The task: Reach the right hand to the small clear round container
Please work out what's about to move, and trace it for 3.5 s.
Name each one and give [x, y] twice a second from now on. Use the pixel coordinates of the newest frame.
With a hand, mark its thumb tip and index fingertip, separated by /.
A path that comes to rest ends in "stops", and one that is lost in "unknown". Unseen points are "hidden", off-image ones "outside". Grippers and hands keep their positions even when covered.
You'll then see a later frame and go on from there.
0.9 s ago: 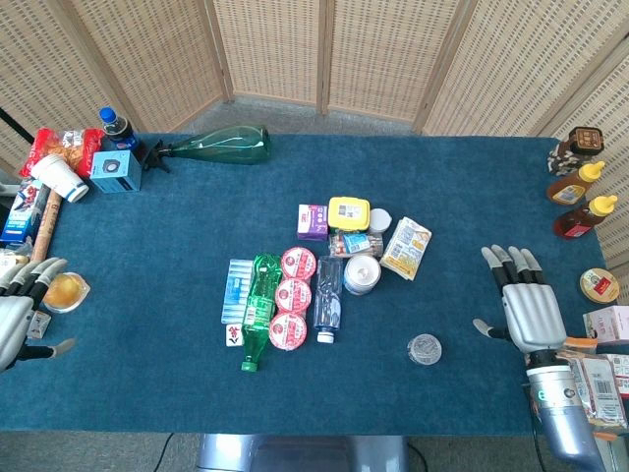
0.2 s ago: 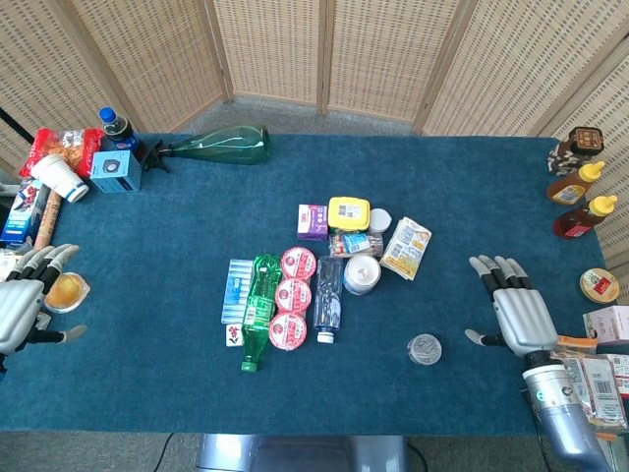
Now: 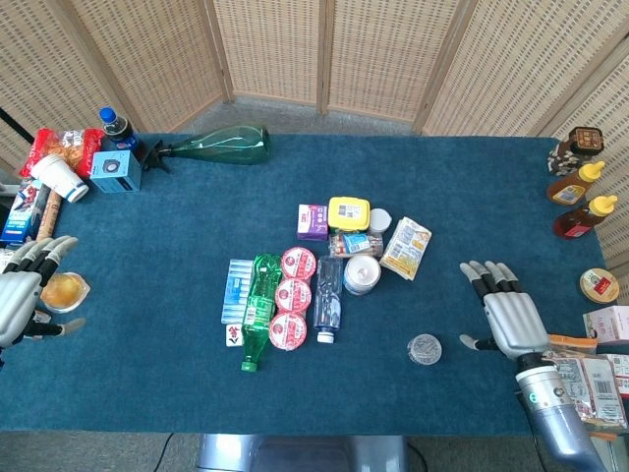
small clear round container: [425, 349] [425, 349] [425, 349] [425, 349] [425, 349] [425, 349] [427, 343] [424, 312]
left robot hand: [84, 321]/[76, 240] [82, 317]/[73, 234] [83, 314]/[74, 232] [80, 312]/[70, 230] [76, 312]/[62, 231] [72, 313]/[57, 233] stops
right robot hand: [463, 337]/[463, 265] [453, 353]/[445, 281] [444, 364]/[431, 293] [431, 374]/[415, 305] [423, 375]/[405, 308] [420, 374]/[405, 315] [422, 362]/[416, 322] [417, 329]/[418, 295]

